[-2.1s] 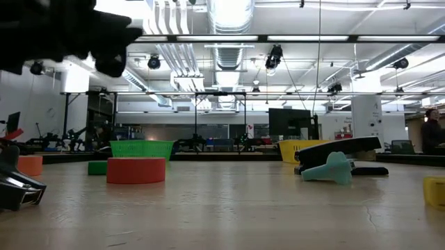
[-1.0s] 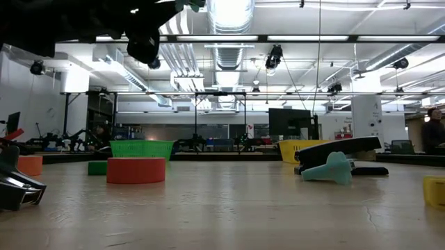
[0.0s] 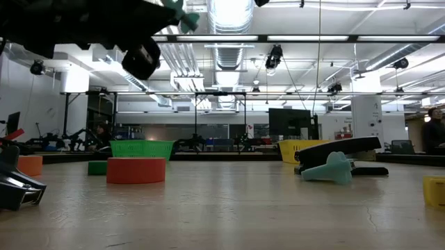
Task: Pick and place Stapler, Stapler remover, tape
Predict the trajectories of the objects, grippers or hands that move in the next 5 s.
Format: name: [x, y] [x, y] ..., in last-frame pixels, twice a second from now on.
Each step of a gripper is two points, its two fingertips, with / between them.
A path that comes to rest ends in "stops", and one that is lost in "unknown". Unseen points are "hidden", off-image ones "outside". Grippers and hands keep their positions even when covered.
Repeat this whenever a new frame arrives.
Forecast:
teal staple remover: [179, 13] [70, 12] hidden hidden hidden hidden hidden hidden hidden hidden hidden
robot's left gripper: [174, 14]/[174, 14] outside outside outside outside outside [155, 9]/outside [197, 41]/[201, 32] [238, 49]/[241, 39] [295, 87]/[303, 79] [324, 138]/[335, 139]
robot's right gripper: outside [230, 10]/[232, 20] [262, 75]/[260, 77] [257, 70]/[255, 72] [257, 72]/[256, 73] [259, 74]/[257, 75] [278, 70]/[276, 71] [304, 42]/[304, 42] [315, 25]/[315, 25] [314, 28]/[314, 28] [316, 35]/[316, 36]

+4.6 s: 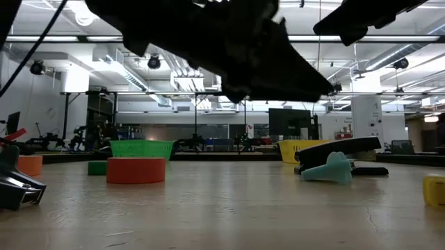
teal staple remover: [330, 169] [330, 169] [330, 169] [330, 169] [331, 169] [332, 169] [331, 168] [300, 130] [185, 79] [75, 53] hidden
robot's left gripper: [307, 93]/[316, 86] [326, 139]/[337, 140] [322, 140]/[329, 142] [322, 144]/[327, 146] [321, 152]/[325, 154] [328, 149]/[329, 149] [326, 151]/[326, 151] [295, 98]/[295, 98] [191, 52]/[191, 52] outside outside
robot's right gripper: [315, 31]/[315, 31] [316, 35]/[316, 35] [316, 36]/[316, 36] [316, 36]/[316, 36] [316, 36]/[316, 36] [317, 38]/[317, 38] [317, 38]/[317, 38] [318, 40]/[318, 40] stops

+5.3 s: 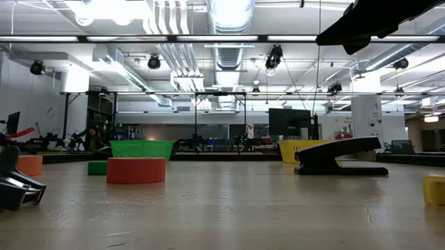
robot's left gripper: outside outside outside outside outside outside outside outside outside [39, 25]/[27, 15] [14, 106]/outside
robot's right gripper: [318, 42]/[318, 42] [318, 42]/[318, 42] [318, 44]/[318, 44] [318, 44]/[318, 44] [318, 44]/[318, 44] [318, 44]/[318, 44] [319, 46]/[319, 46] [318, 43]/[318, 44] [318, 43]/[318, 43] [319, 42]/[319, 42] [333, 17]/[333, 17]

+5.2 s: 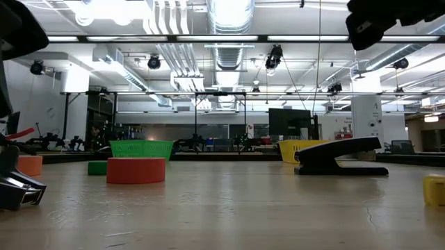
black staple remover: [16, 183] [16, 183] [16, 183] [18, 181] [28, 172] [7, 133] hidden hidden hidden hidden hidden
robot's left gripper: [5, 106]/outside outside outside outside outside outside outside outside outside outside outside
robot's right gripper: [349, 8]/[349, 8] [357, 20]/[357, 20] [357, 20]/[357, 20] [357, 21]/[357, 21] [356, 22]/[356, 22] [355, 25]/[355, 25] stops

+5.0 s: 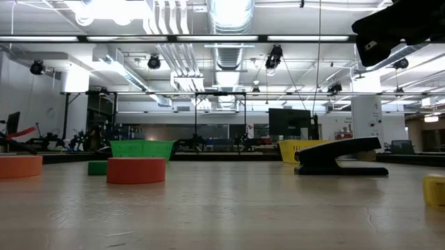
red tape roll: [136, 170] [136, 170] [136, 170] [136, 170] [165, 152] [212, 122] hidden hidden hidden hidden hidden
robot's left gripper: outside [92, 38]/[90, 36] [137, 102]/[134, 105] [144, 153]/[140, 157] [154, 157]/[153, 159] [213, 107]/[214, 105] outside outside outside outside outside
robot's right gripper: [354, 28]/[354, 28] [354, 28]/[354, 28] [354, 31]/[354, 31] [353, 36]/[353, 36] [352, 39]/[352, 39] [342, 37]/[342, 37] [329, 17]/[326, 20] outside outside outside outside

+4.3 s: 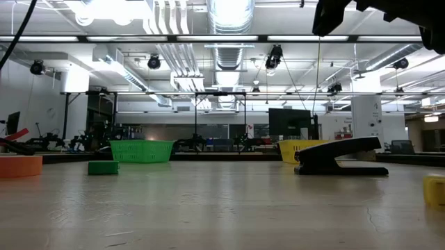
red tape roll: hidden hidden hidden hidden [290, 0] [297, 31] [297, 69] [296, 108] [296, 133] hidden hidden
robot's right gripper: outside outside outside outside outside [294, 33]/[295, 36] [312, 71]/[314, 72] [300, 107]/[302, 107] [300, 134]/[302, 133] [298, 140]/[301, 138] [294, 130]/[300, 127]

